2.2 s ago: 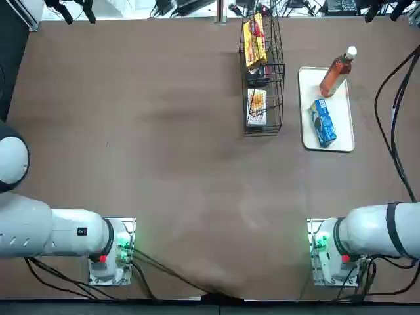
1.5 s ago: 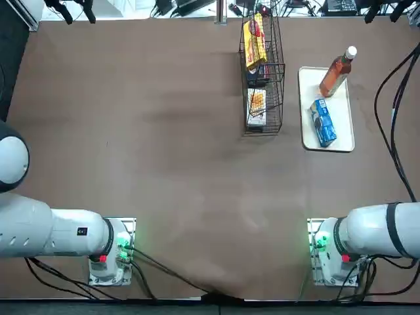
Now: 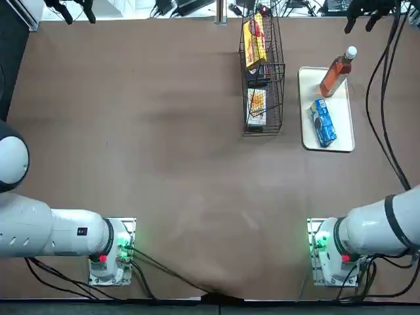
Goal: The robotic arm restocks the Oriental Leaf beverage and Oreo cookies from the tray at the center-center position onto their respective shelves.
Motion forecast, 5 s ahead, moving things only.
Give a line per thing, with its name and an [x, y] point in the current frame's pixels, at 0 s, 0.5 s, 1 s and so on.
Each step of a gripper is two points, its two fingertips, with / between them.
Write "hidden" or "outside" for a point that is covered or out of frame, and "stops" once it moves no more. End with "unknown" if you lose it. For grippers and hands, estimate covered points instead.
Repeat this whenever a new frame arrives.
right gripper: [346, 33]/[367, 31] [348, 41]/[367, 38] [346, 46]/[365, 43] [343, 51]/[362, 49] [341, 56]/[358, 55] [340, 58]/[357, 57] [341, 58]/[357, 57] [341, 59]/[356, 58] stops

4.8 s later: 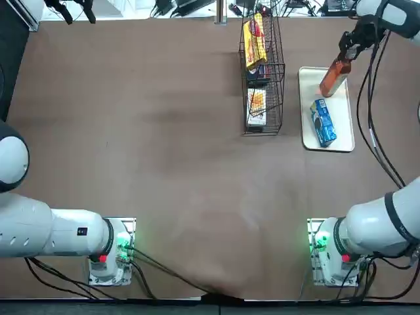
amber tea bottle with white cap: [337, 74] [337, 74] [337, 74] [336, 72] [330, 59] [321, 47] [317, 48] [314, 43] [309, 39] [303, 41] [294, 48]
right gripper: [339, 60]/[354, 59] [340, 60]/[354, 59] [340, 60]/[353, 60] [339, 57]/[353, 58] [337, 42]/[351, 44] [334, 26]/[346, 31] [333, 24]/[344, 32] [332, 19]/[341, 30] [327, 16]/[337, 30] [322, 19]/[330, 34] [313, 25]/[321, 40]

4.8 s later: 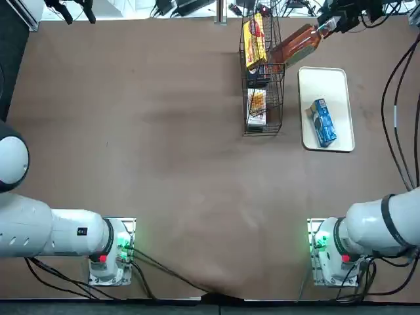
amber tea bottle with white cap: [299, 45] [289, 51] [281, 57] [276, 59] [272, 62] [270, 64] [268, 66] stops
right gripper: [318, 22]/[325, 37] [309, 28]/[317, 43] [300, 33]/[309, 48] [294, 37]/[303, 52] [289, 40]/[297, 55] [286, 45]/[294, 60] [284, 48]/[292, 63] [282, 51]/[291, 65] [282, 48]/[291, 63] [286, 39]/[297, 57] [296, 35]/[308, 52]

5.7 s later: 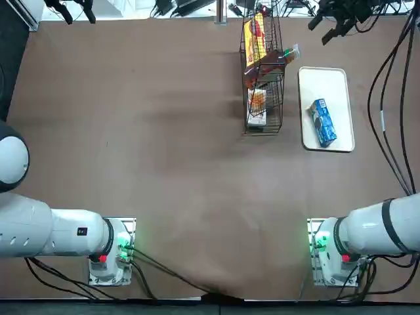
right gripper: [310, 29]/[324, 44] [320, 45]/[338, 53] [325, 70]/[344, 71] [321, 90]/[339, 89] [318, 101]/[336, 99] [315, 108]/[332, 107] [314, 112]/[330, 111] [314, 115]/[330, 113] [314, 121]/[328, 118] [315, 126]/[327, 121] [316, 126]/[327, 120]

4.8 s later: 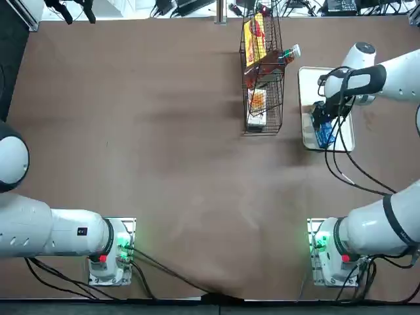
blue Oreo cookie box: [323, 124] [324, 121] [337, 78] [340, 40] [337, 8] [322, 0] [303, 0] [293, 2] [285, 5] [279, 10] [275, 15]
right gripper: [316, 127]/[327, 121] [317, 125]/[327, 118] [329, 83]/[344, 75] [329, 41]/[349, 35] [327, 6]/[351, 2] outside outside outside outside [267, 3]/[290, 1] [264, 8]/[287, 5]

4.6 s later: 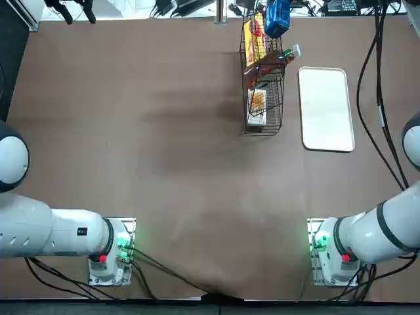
blue Oreo cookie box: [278, 10] [274, 16] [273, 18] [268, 21] [265, 22] stops
right gripper: [267, 3]/[290, 1] [264, 9]/[286, 6] [262, 11]/[285, 9] [254, 12]/[282, 14] [250, 13]/[281, 16] [258, 13]/[289, 16] [285, 14]/[314, 15] [313, 15]/[339, 15] [334, 24]/[358, 22] [347, 32]/[371, 31] [353, 28]/[377, 27]

